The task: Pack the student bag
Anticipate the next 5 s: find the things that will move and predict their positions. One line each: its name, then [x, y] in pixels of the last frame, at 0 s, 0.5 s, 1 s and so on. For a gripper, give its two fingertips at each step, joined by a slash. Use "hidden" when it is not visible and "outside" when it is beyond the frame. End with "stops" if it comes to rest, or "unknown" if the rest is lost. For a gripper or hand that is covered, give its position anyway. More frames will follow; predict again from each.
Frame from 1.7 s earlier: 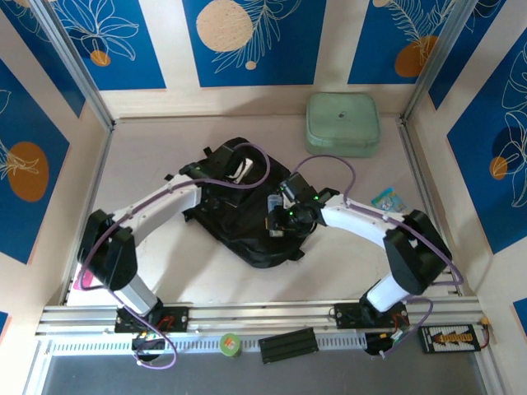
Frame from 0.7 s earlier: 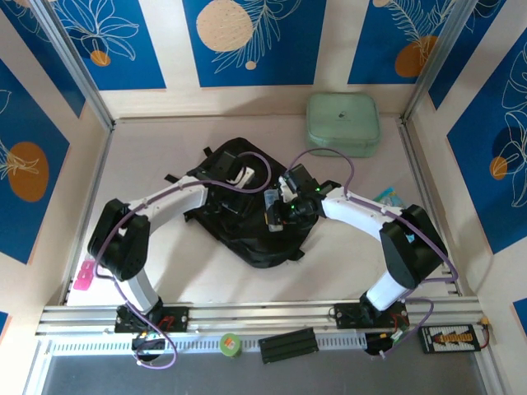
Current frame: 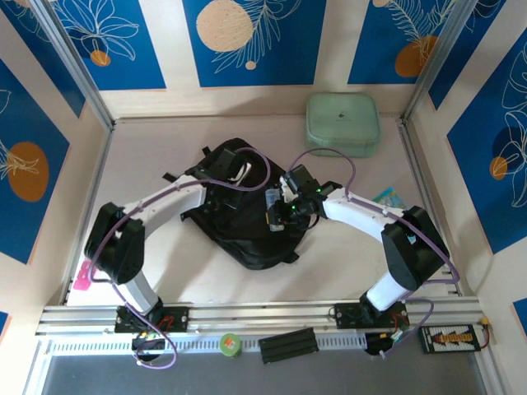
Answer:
small clear plastic case: [275, 210] [261, 206] [256, 207] [252, 211] [253, 199] [251, 201] [252, 204] [248, 193] [254, 205] [252, 204] [248, 199]
robot's right gripper: [272, 220]/[281, 220] [258, 214]/[267, 212] [256, 219]/[264, 217] [253, 229]/[262, 226] [248, 202]/[257, 201] [250, 200]/[265, 201] [256, 224]/[267, 225] [250, 217]/[260, 218] [249, 216]/[264, 215] [252, 215]/[262, 214] [240, 213]/[249, 211]

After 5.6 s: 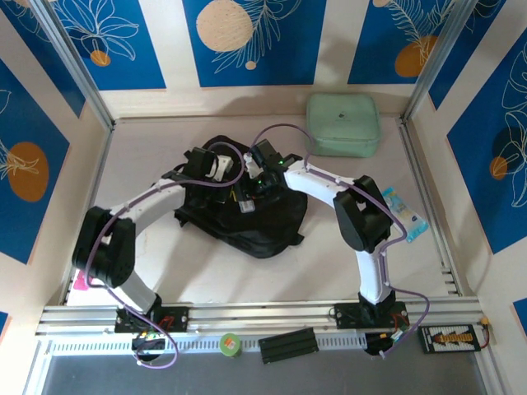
black backpack: [243, 198] [243, 196] [243, 196] [242, 196] [240, 195] [238, 194] [240, 196] [250, 201] [260, 206] [265, 208] [265, 208]
robot's left gripper: [228, 191]/[228, 191] [227, 193]/[228, 193] [227, 193]/[228, 193] [227, 192]/[228, 192] [226, 185]/[226, 185] [226, 183]/[227, 183] [226, 185]/[233, 185] [194, 189]/[216, 185] [179, 212]/[201, 200] [181, 215]/[203, 202] [169, 225]/[191, 209]
robot's right gripper: [239, 197]/[249, 196] [236, 194]/[252, 194] [255, 209]/[268, 211] [249, 210]/[257, 210] [236, 190]/[240, 190] [230, 184]/[231, 185] [253, 188]/[259, 189] [277, 175]/[293, 179] [292, 205]/[309, 211] [280, 195]/[299, 193] [240, 217]/[249, 205]

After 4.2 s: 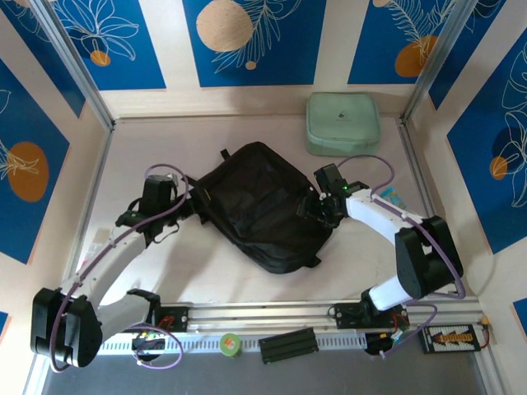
robot's left gripper: [182, 210]/[203, 197] [175, 220]/[198, 206] [168, 225]/[190, 209] [169, 225]/[191, 210] [171, 226]/[192, 211] [182, 221]/[198, 208] [222, 214]/[230, 207] [236, 209]/[237, 208] [235, 207]/[235, 207] [231, 213]/[237, 208] [238, 221]/[242, 217]
robot's right gripper: [305, 214]/[323, 220] [254, 204]/[269, 195] [232, 219]/[238, 207] [237, 222]/[240, 214] [238, 214]/[239, 211] [241, 203]/[241, 203] [248, 199]/[248, 198] [251, 199]/[252, 199] [271, 187]/[271, 187] [267, 189]/[268, 189] [265, 189]/[265, 189]

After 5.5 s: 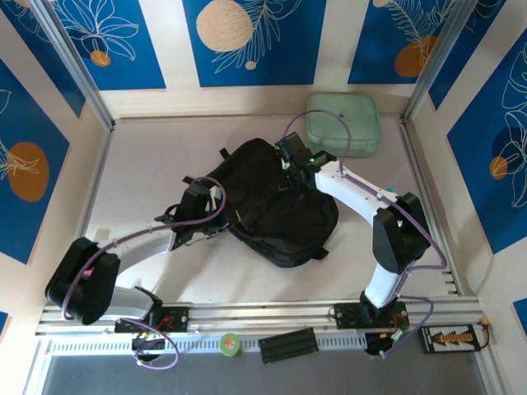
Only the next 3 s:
black backpack: [273, 203] [273, 202] [269, 181] stops
robot's left gripper: [238, 219]/[239, 219] [235, 216]/[236, 216] [230, 172]/[231, 171] [190, 160]/[211, 152] [127, 208]/[155, 193] [134, 206]/[164, 200] [153, 197]/[182, 198]
robot's right gripper: [286, 179]/[287, 179] [293, 171]/[294, 171] [280, 163]/[281, 163] [296, 150]/[324, 152] [351, 180]/[381, 190] [340, 184]/[368, 186] [333, 186]/[361, 185]

